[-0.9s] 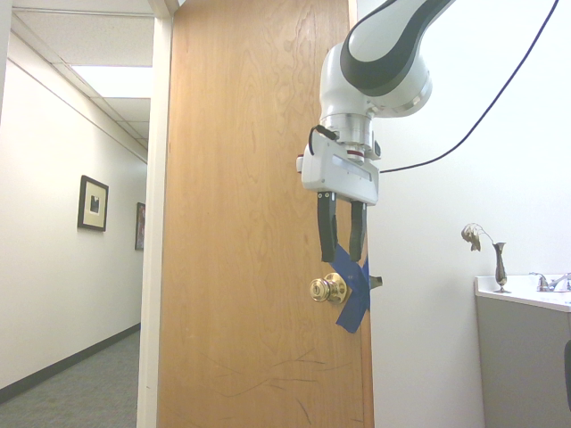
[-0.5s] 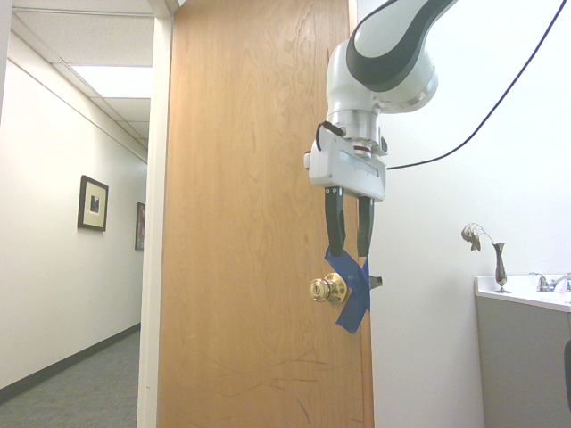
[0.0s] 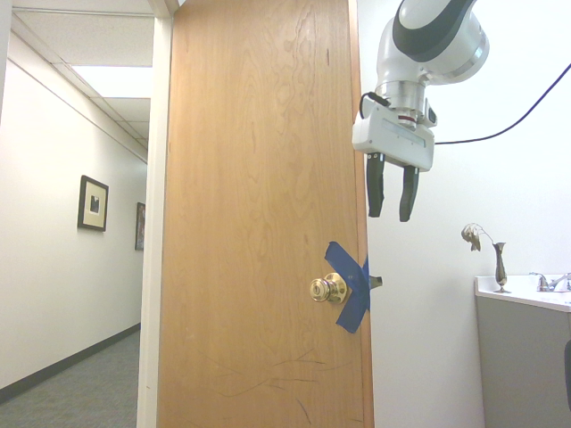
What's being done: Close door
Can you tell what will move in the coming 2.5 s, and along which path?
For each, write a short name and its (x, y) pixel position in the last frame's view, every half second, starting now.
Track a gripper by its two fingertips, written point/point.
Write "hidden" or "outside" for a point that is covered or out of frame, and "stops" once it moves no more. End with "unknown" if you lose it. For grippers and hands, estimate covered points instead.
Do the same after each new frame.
wooden door: (264, 218) (264, 218) (264, 218) (244, 218) (156, 217) (86, 217)
robot gripper: (374, 216)/(404, 220) (391, 213)/(426, 218) (387, 224)/(423, 228) (315, 254)/(352, 264) (253, 267)/(288, 269) (203, 277)/(236, 273)

